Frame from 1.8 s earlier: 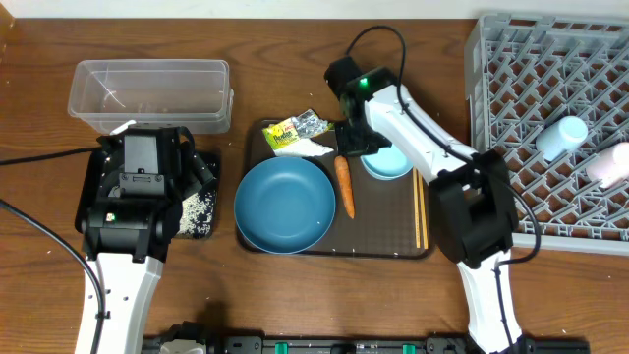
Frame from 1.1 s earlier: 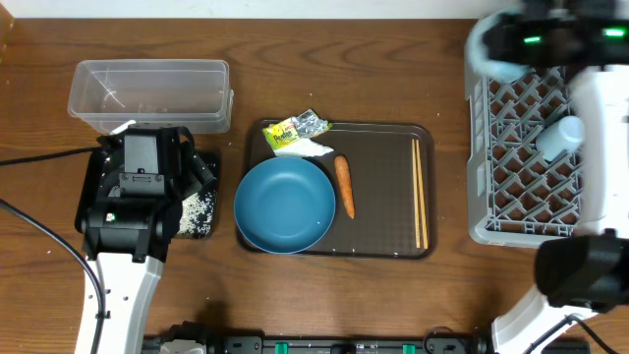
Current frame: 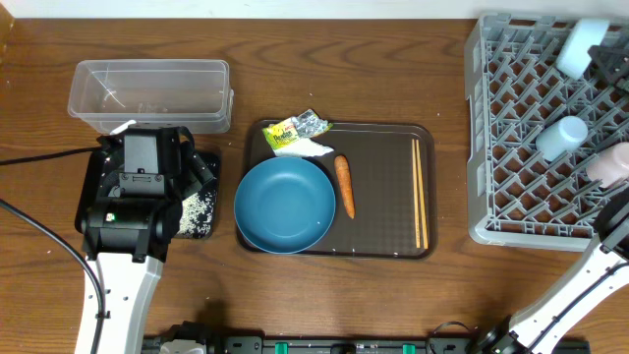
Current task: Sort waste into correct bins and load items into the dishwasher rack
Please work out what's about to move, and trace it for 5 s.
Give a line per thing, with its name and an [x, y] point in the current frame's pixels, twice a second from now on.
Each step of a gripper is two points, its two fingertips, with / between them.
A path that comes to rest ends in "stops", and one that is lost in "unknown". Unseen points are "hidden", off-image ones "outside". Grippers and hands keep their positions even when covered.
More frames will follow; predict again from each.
small light blue bowl: [582, 47] [584, 52] [586, 56] [588, 63] [590, 76] [593, 90] [595, 101] stops
robot's right gripper: [597, 47]/[597, 47] [623, 59]/[623, 59] [598, 52]/[598, 52] [608, 63]/[608, 64] outside outside [446, 54]/[489, 75] [392, 139]/[431, 142] [390, 165]/[418, 165] [386, 178]/[414, 178] [388, 173]/[419, 172]

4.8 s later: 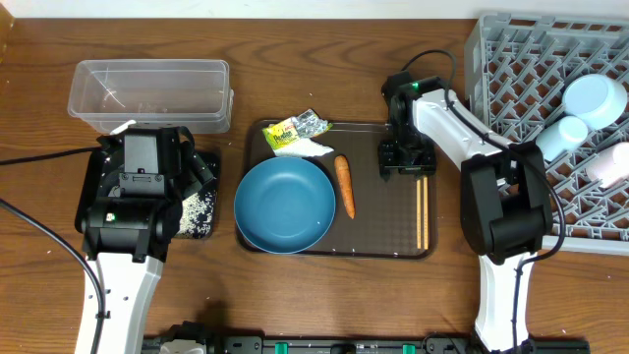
wooden chopstick: [419, 194] [419, 194] [419, 194] [418, 194] [413, 194] [438, 167] [482, 122] [527, 77] hidden hidden hidden
robot's right gripper: [387, 180]/[414, 179] [388, 168]/[421, 167] [396, 178]/[427, 179] [393, 177]/[422, 178] [408, 179]/[411, 179] [414, 167]/[414, 167] [525, 52]/[526, 52] [529, 62]/[529, 62] [511, 71]/[523, 72] [477, 91]/[493, 93] [396, 160]/[423, 159]

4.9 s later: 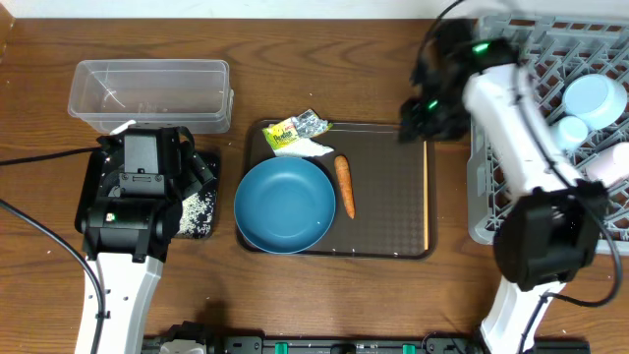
wooden chopstick: [426, 195] [426, 195] [427, 195] [414, 190] [436, 104] [504, 79] [496, 108] [490, 116] stops
robot's left gripper: [137, 189]/[187, 158] [137, 189]/[187, 158] [137, 189]/[187, 158] [137, 189]/[187, 158] [137, 189]/[187, 158] [137, 189]/[187, 158] [137, 189]/[187, 158] [137, 189]/[187, 158] [137, 189]/[187, 158] [138, 179]/[185, 146] [197, 183]/[238, 153]
robot's right gripper: [401, 144]/[428, 143] [402, 186]/[429, 187] [402, 191]/[428, 193] [413, 184]/[413, 184] [444, 85]/[444, 85] [517, 62]/[517, 62] [492, 80]/[518, 82] [459, 81]/[492, 88] [419, 85]/[466, 88] stops

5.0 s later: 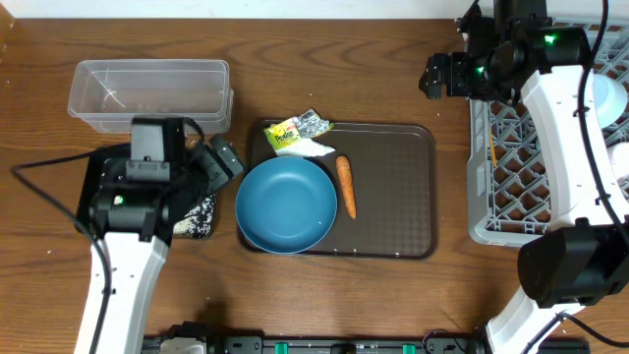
large blue plate: [286, 205] [286, 205] [286, 205] [286, 205] [286, 205] [286, 205] [296, 195] [345, 145] [395, 95] [491, 44] [522, 63]
robot's left gripper: [197, 183]/[238, 153] [150, 207]/[179, 164] [107, 251]/[121, 198] stops
robot's right gripper: [420, 86]/[467, 88] [420, 86]/[467, 88] [386, 88]/[426, 89] [264, 206]/[296, 169] [245, 248]/[267, 214] [255, 252]/[268, 232] [262, 250]/[269, 240] [259, 236]/[259, 236] [298, 150]/[298, 150] [482, 41]/[482, 41] [511, 70]/[511, 70]

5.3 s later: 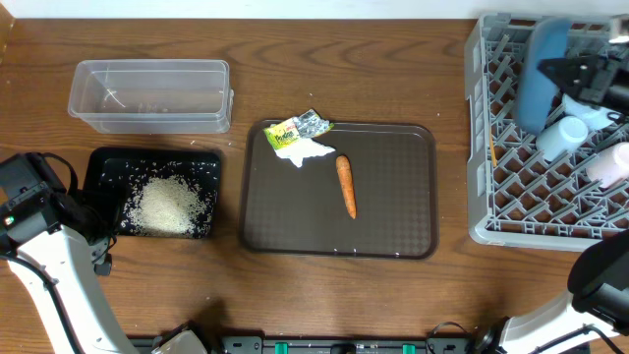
wooden chopstick: [490, 116] hidden hidden hidden hidden hidden [504, 148] stops
large blue plate: [542, 75] [542, 94] [524, 120] [519, 132] [524, 137] [550, 156] [600, 214] [600, 286] [627, 306] stops
grey dishwasher rack: [560, 133] [560, 133] [560, 133] [561, 133] [562, 135] [563, 139] [566, 146] stops
light blue cup: [561, 138] [561, 138] [561, 138] [562, 139] [564, 140] [567, 144] [571, 150] stops
pink cup: [611, 164] [611, 164] [611, 164] [612, 165] [614, 166] [615, 167] hidden [625, 178] hidden hidden [625, 178]
robot's right gripper: [542, 65]/[542, 65] [538, 93]/[538, 93] [525, 114]/[525, 114] [523, 111]/[523, 111] [529, 114]/[529, 114] [558, 139]/[558, 140] [579, 146]/[581, 149] [559, 151]/[564, 156] [563, 150]/[606, 195] [601, 193]/[622, 252] [625, 244]/[619, 301]

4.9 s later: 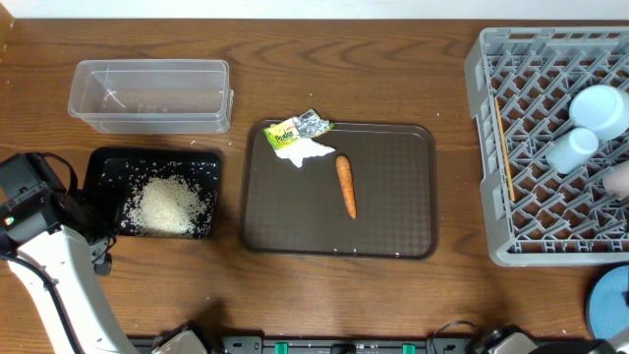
small light blue bowl: [601, 112] [601, 112] [601, 112] [600, 111] [599, 106] [598, 101] [597, 95] stops
wooden chopstick: [504, 148] [504, 148] [504, 148] [504, 147] [503, 141] [501, 135] [499, 128] stops
large blue plate: [627, 309] [627, 309] [627, 309] [627, 307] [626, 298] [623, 289] [615, 270] [603, 202] [601, 146] hidden hidden
grey dishwasher rack: [566, 146] [566, 146] [566, 146] [566, 144] [565, 139] [565, 133] [564, 127] stops
light blue cup: [571, 150] [571, 150] [571, 150] [571, 149] [569, 143] [568, 137] [566, 131] stops
pink cup: [625, 178] [625, 178] [625, 178] [625, 177] [623, 171] [621, 166] [619, 160] [618, 157] hidden hidden [618, 157]
robot's right gripper: outside [616, 266]/[602, 317] [613, 292]/[594, 337] [601, 307]/[588, 343] [604, 331]/[602, 335] [606, 332]/[606, 332] [597, 319]/[597, 319] [602, 263]/[602, 263] [595, 147]/[595, 147] outside outside

